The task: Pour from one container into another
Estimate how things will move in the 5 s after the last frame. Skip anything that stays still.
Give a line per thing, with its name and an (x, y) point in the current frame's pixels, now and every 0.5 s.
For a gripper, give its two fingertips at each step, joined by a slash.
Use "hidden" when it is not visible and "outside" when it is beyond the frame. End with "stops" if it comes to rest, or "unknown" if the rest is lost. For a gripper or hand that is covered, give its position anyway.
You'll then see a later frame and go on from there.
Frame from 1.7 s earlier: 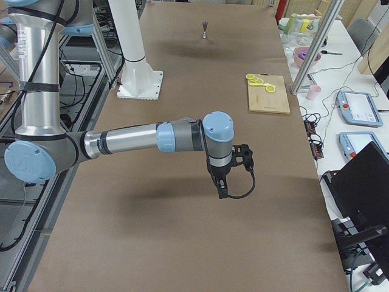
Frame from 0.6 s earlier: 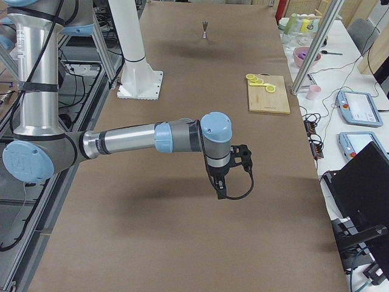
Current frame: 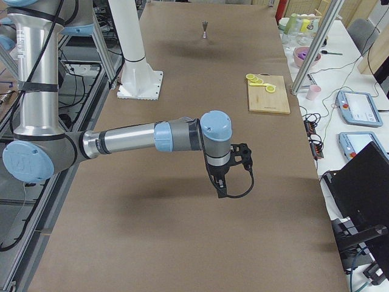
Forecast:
robot's left gripper: outside outside outside outside outside outside outside outside/(219, 4) outside/(215, 4) outside/(211, 2) outside/(212, 2)
robot's right gripper: (217, 174)/(221, 195) (218, 172)/(223, 194) (220, 170)/(225, 192) (220, 171)/(225, 192) (220, 171)/(225, 192) (219, 171)/(224, 192) (219, 170)/(225, 191) (221, 167)/(230, 187) (221, 157)/(232, 175) (221, 143)/(234, 157) (217, 125)/(230, 138)

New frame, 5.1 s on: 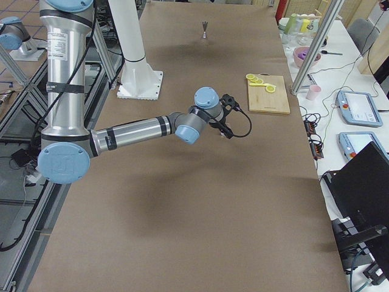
robot's left gripper: outside/(213, 2) (213, 1)/(212, 6) (212, 4)/(211, 9) (211, 6)/(210, 12) (211, 13)/(209, 18) (211, 18)/(209, 23) (210, 21)/(209, 26) (209, 22)/(207, 28) (209, 25)/(208, 31) stops
robot's right gripper: (216, 124)/(229, 136) (217, 117)/(229, 128) (219, 121)/(231, 131) (220, 121)/(233, 131) (221, 123)/(234, 132) (223, 122)/(235, 130) (222, 123)/(233, 131) (222, 124)/(232, 132) stops

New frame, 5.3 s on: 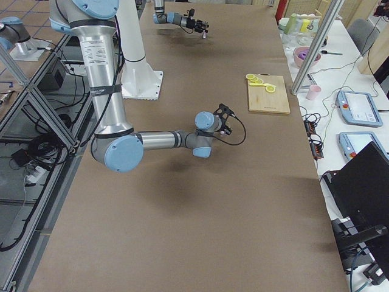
steel jigger: (205, 30) (204, 29) (204, 29) (204, 28) (204, 23) (204, 18) (205, 15) (207, 16) (212, 17) (218, 20) (226, 24)
small clear glass cup: (224, 130) (230, 130) (236, 129) (242, 128) (242, 114) (241, 99) (242, 90) (243, 88) (241, 83) (240, 80) (241, 79)
robot's left gripper: (208, 28)/(207, 33) (207, 29)/(207, 33) (208, 31)/(208, 32) (208, 31)/(208, 32) (208, 26)/(208, 28) (209, 20)/(208, 21) (209, 18)/(208, 19) (212, 18)/(211, 20) (216, 19)/(216, 21) (223, 20)/(222, 23) (230, 25)/(229, 27)
robot's right gripper: (223, 125)/(230, 130) (225, 124)/(232, 129) (232, 125)/(239, 130) (240, 121)/(249, 126) (243, 110)/(252, 115) (242, 90)/(251, 95) (236, 85)/(246, 89) (239, 85)/(249, 87) (236, 82)/(246, 83) (236, 78)/(245, 80) (236, 77)/(246, 79)

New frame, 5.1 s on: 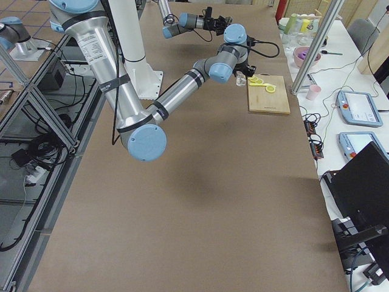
steel jigger: (228, 26) hidden hidden hidden hidden (249, 56) (249, 57) stops
small clear glass cup: (241, 78) (239, 77) (238, 74) (241, 69) (247, 66) (251, 64) (251, 62) (250, 60) stops
robot's left gripper: (232, 27)/(232, 30) (243, 35)/(243, 37) (256, 40)/(256, 43) (262, 47)/(262, 50) (257, 55)/(256, 58) (251, 60)/(250, 63) stops
robot's right gripper: (237, 76)/(246, 78) (235, 76)/(245, 78) (234, 72)/(243, 75) (237, 68)/(246, 70) (243, 66)/(253, 67) (247, 62)/(257, 64) (244, 60)/(254, 62) (244, 59)/(254, 60) (245, 58)/(255, 59) stops

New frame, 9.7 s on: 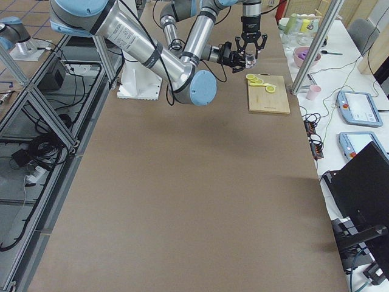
steel jigger: (249, 60) (249, 59) (250, 59) (250, 59) (250, 59) (250, 59) (250, 59) (251, 58) (251, 56) (251, 52) (249, 47)
small clear glass cup: (250, 59) (251, 59) (251, 58) (252, 58) (251, 57) (251, 56) (250, 56) (253, 56) (254, 61) (254, 74) (251, 98)
robot's left gripper: (254, 63)/(253, 66) (254, 62)/(253, 66) (254, 62)/(254, 66) (255, 62)/(254, 65) (255, 62)/(254, 65) (255, 62)/(254, 65) (255, 62)/(254, 65) (255, 61)/(254, 64) (256, 58)/(255, 61) (257, 53)/(256, 56) (256, 48)/(255, 51)
robot's right gripper: (245, 60)/(256, 59) (246, 60)/(256, 58) (246, 59)/(257, 58) (246, 58)/(256, 57) (246, 58)/(257, 57) (246, 58)/(256, 57) (244, 56)/(255, 55) (247, 57)/(258, 56) (249, 62)/(260, 62) (249, 79)/(260, 80) (246, 99)/(256, 103)

